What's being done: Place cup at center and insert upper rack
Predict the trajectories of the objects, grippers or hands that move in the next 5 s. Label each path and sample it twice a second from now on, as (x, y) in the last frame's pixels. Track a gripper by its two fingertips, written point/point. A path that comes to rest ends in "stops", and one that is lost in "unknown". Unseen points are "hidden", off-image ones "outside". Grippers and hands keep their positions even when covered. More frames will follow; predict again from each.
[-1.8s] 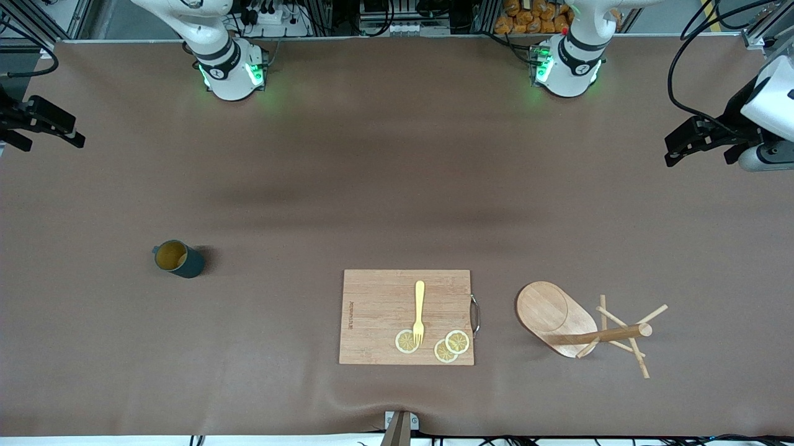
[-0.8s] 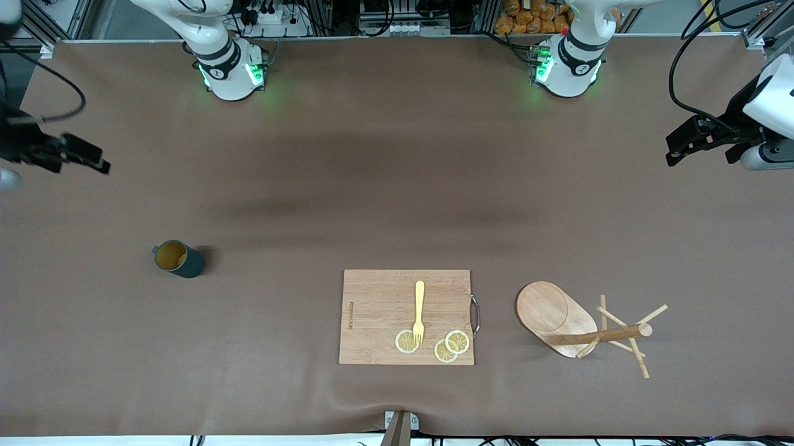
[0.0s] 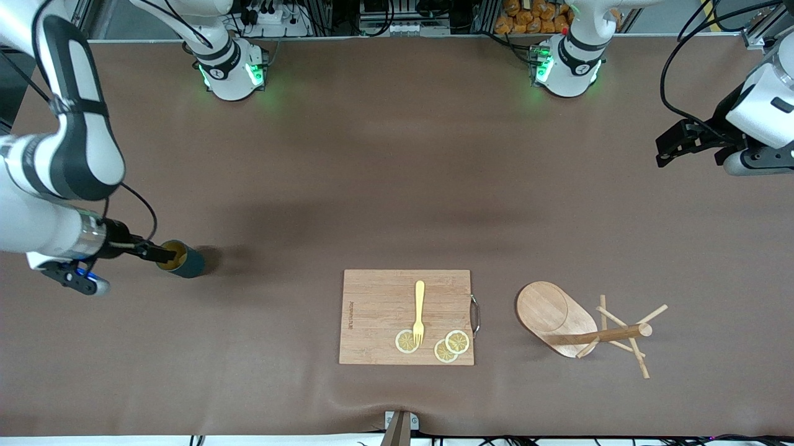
dark teal mug: (180, 259) (180, 259) (181, 259) (199, 253) (218, 247) (247, 235) (324, 196) (379, 169) (396, 164) stops
robot's left gripper: (660, 163)/(714, 161) (656, 163)/(710, 161) (654, 161)/(707, 159) (653, 161)/(706, 159) (650, 164)/(703, 162) (650, 165)/(702, 164) stops
robot's right gripper: (141, 242)/(172, 256) (165, 258)/(192, 274) (171, 264)/(191, 275) (181, 268)/(183, 269) (194, 265)/(196, 266) (259, 242)/(260, 243) (337, 205)/(338, 206) (391, 169)/(392, 170) (404, 172)/(404, 173) (409, 173)/(409, 174) (403, 167)/(413, 184)

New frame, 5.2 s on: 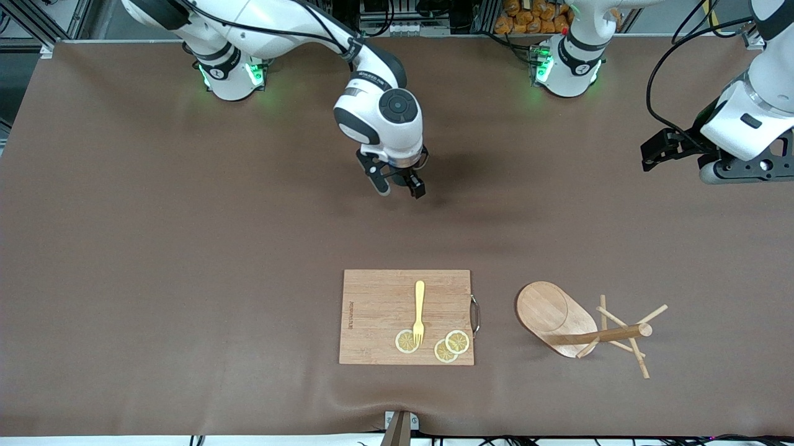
robot's left gripper: (646, 168)/(697, 166) (620, 168)/(669, 159) (556, 154)/(603, 141) (485, 136)/(528, 120) (408, 128)/(445, 108) (362, 122)/(392, 101) (355, 134)/(380, 112) (360, 148)/(381, 126) (367, 157)/(386, 135) (372, 165)/(388, 145) (377, 166)/(391, 149)
robot's right gripper: (397, 168)/(413, 192) (344, 192)/(371, 215) (227, 212)/(265, 224) (98, 180)/(143, 184) (57, 163)/(104, 166) (53, 163)/(100, 166) (50, 164)/(98, 167) (31, 162)/(80, 165) (25, 162)/(74, 165) stops

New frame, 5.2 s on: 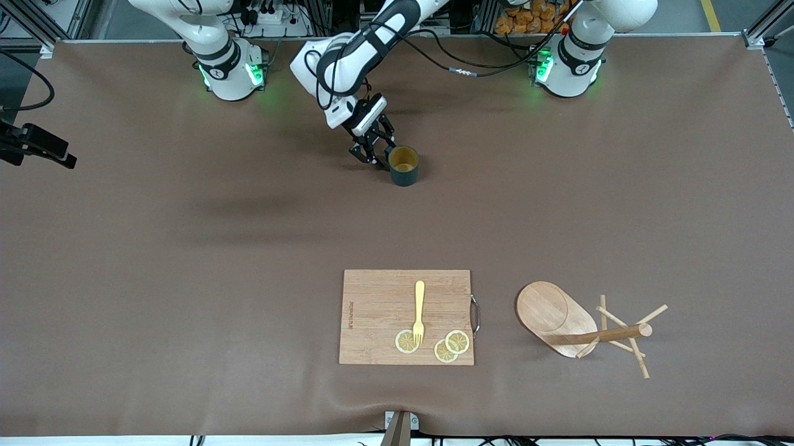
dark teal mug: (402, 166) (402, 166) (400, 166) (398, 166) (416, 174) (452, 190) (490, 218) (528, 247) (566, 277) (574, 295) (576, 307)
robot's left gripper: (382, 165)/(394, 149) (387, 162)/(396, 152) (389, 159)/(393, 154) (380, 159)/(385, 153) (389, 158)/(394, 151) (431, 171)/(438, 164) (482, 201)/(488, 193) (537, 225)/(540, 217) (579, 266)/(579, 256) (587, 292)/(585, 282) (595, 302)/(592, 291)

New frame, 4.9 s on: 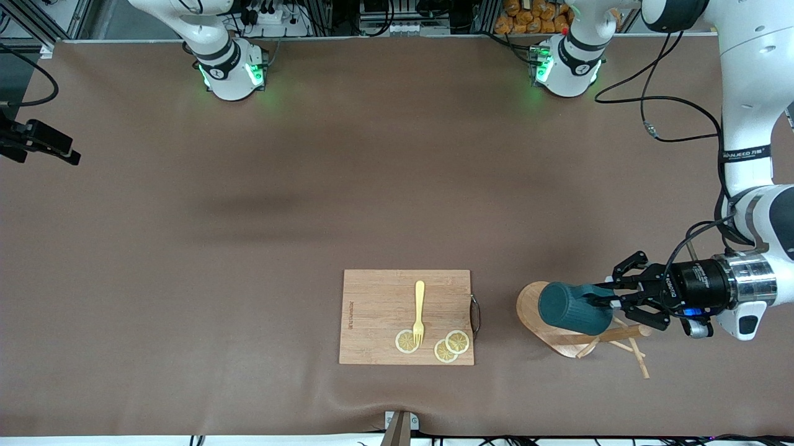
dark teal mug: (576, 307) (581, 303) (587, 300) (588, 301) (588, 303) (590, 305) (597, 307) (600, 312) stops
robot's left gripper: (594, 302)/(591, 291) (600, 298)/(597, 287) (609, 293)/(606, 283) (605, 294)/(603, 284) (605, 297)/(603, 287) (609, 298)/(606, 289) (615, 300)/(612, 291) (619, 301)/(616, 292) (621, 306)/(614, 287) (633, 317)/(618, 278) (662, 313)/(642, 272)

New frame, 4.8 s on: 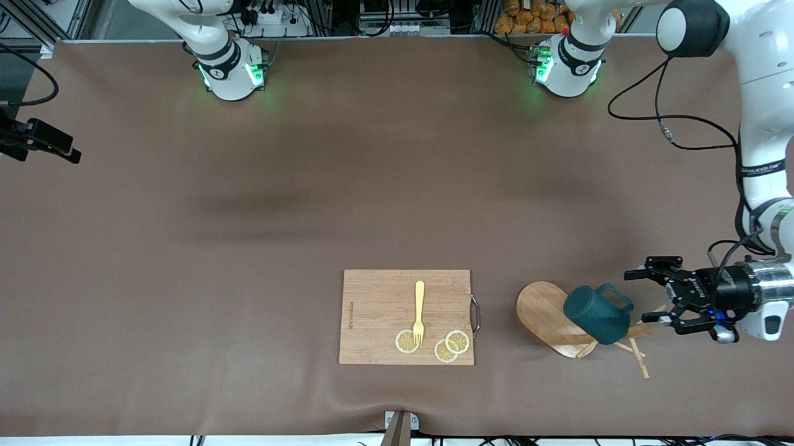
robot's left gripper: (643, 318)/(626, 278) (669, 305)/(650, 266) (672, 280)/(659, 244) (640, 248)/(645, 218) (618, 228)/(644, 208) (591, 220)/(635, 205) (616, 208)/(664, 198) (622, 189)/(674, 184) (641, 170)/(693, 167) (649, 164)/(700, 159) (673, 159)/(723, 150)

